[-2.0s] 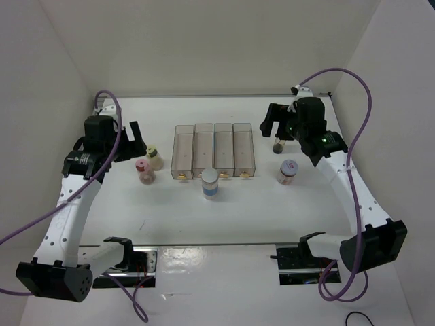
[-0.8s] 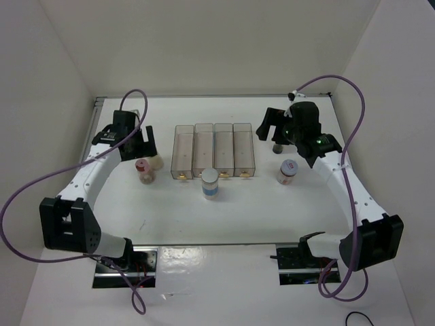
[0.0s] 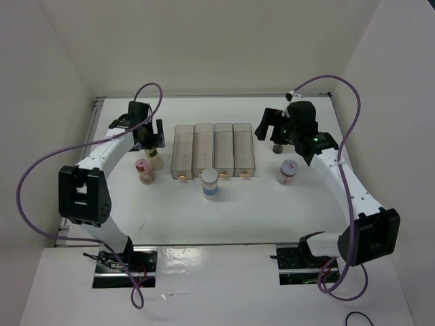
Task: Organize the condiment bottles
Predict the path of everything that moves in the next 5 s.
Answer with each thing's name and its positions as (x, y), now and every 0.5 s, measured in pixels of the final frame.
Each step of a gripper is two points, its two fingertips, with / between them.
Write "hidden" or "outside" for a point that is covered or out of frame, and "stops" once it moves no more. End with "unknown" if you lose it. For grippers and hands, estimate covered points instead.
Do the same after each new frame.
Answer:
yellow-capped bottle: (154, 158) (154, 158) (154, 158) (155, 158) (155, 146) (174, 125) (181, 131) (183, 138) (184, 142) stops
robot's left gripper: (139, 149)/(161, 146) (142, 152)/(161, 150) (143, 152)/(160, 150) (146, 152)/(158, 151) (146, 147)/(158, 146) (166, 117)/(178, 116) (174, 126)/(186, 126) (176, 130)/(187, 130) (177, 135)/(189, 136) (172, 133)/(193, 134) (137, 146)/(160, 140)

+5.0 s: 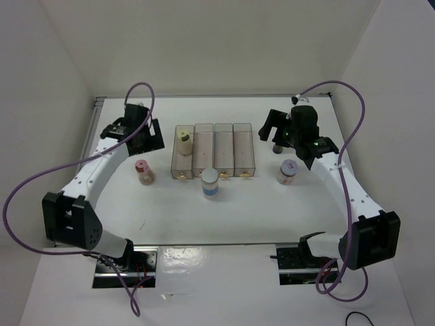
pink-capped bottle: (145, 172) (145, 172) (145, 172) (146, 167) (155, 145) (175, 148) (178, 151) (181, 159) stops
robot's left gripper: (137, 152)/(160, 146) (130, 166)/(153, 159) (132, 168)/(151, 162) (136, 169)/(148, 165) (144, 137)/(158, 135) (166, 144)/(179, 143) (170, 147)/(183, 147) (173, 153)/(186, 153) (171, 151)/(191, 153) (177, 129)/(200, 132) (197, 160)/(214, 171)

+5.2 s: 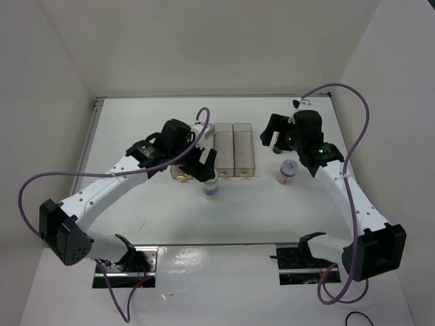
blue-label shaker jar: (210, 183) (210, 183) (210, 183) (211, 178) (219, 151) (201, 136) (200, 138) stops
robot's left gripper: (197, 164)/(215, 176) (201, 166)/(219, 179) (203, 171)/(221, 184) (204, 173)/(217, 182) (212, 141)/(228, 150) (194, 127)/(210, 131) (194, 129)/(209, 132) (194, 132)/(209, 136) (195, 133)/(211, 138) (196, 126)/(216, 132) (191, 101)/(215, 106)
robot's right gripper: (261, 135)/(284, 139) (264, 136)/(287, 140) (270, 139)/(293, 145) (274, 142)/(297, 148) (276, 141)/(299, 148) (281, 139)/(303, 148) (284, 139)/(306, 149) (282, 135)/(304, 145) (278, 125)/(299, 133) (276, 123)/(297, 129) (277, 128)/(295, 132)

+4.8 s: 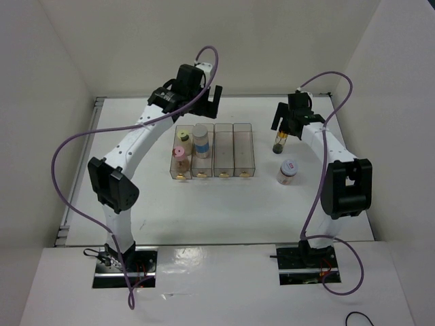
slim black and gold bottle: (281, 137) (280, 137) (278, 135) (263, 123) (232, 130) (229, 137) (226, 143) (225, 147) stops
robot's left gripper: (194, 106)/(217, 112) (190, 107)/(213, 112) (187, 111)/(210, 117) (149, 116)/(173, 114) (123, 141)/(146, 133) (120, 144)/(143, 136) (120, 148)/(143, 140) (120, 149)/(143, 141) (133, 159)/(154, 151) stops
robot's right gripper: (277, 127)/(296, 132) (279, 127)/(292, 131) (277, 128)/(288, 131) (255, 109)/(267, 110) (228, 124)/(240, 123) (222, 134)/(233, 133) (220, 140)/(231, 138) (215, 140)/(237, 137) (256, 115)/(281, 121) (280, 149)/(302, 158) (278, 158)/(299, 169)

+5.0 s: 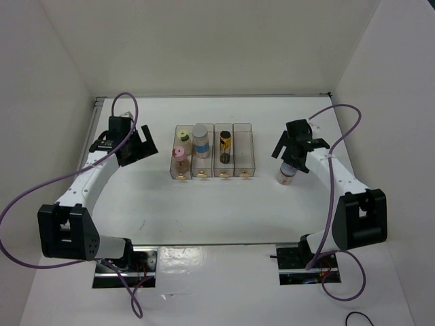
short gray-lidded jar: (287, 172) (287, 172) (286, 172) (282, 160) (264, 139) (250, 143) (245, 146) (245, 150) stops
robot's left gripper: (136, 159)/(156, 151) (136, 159)/(156, 150) (136, 159)/(157, 151) (136, 159)/(157, 151) (139, 170)/(159, 163) stops
robot's right gripper: (278, 157)/(299, 168) (277, 165)/(298, 175) (281, 167)/(296, 175) (279, 163)/(294, 171) (258, 134)/(274, 140) (244, 139)/(260, 142) (239, 143)/(255, 146) (238, 146)/(254, 149) stops

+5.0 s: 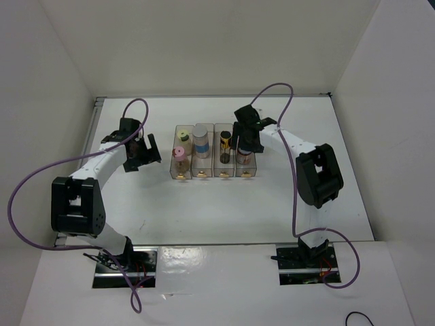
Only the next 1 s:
robot's left gripper: (138, 169)/(159, 161) (138, 167)/(158, 159) (134, 158)/(155, 150)
robot's right gripper: (236, 149)/(254, 151) (235, 137)/(257, 141) (259, 126)/(282, 134)

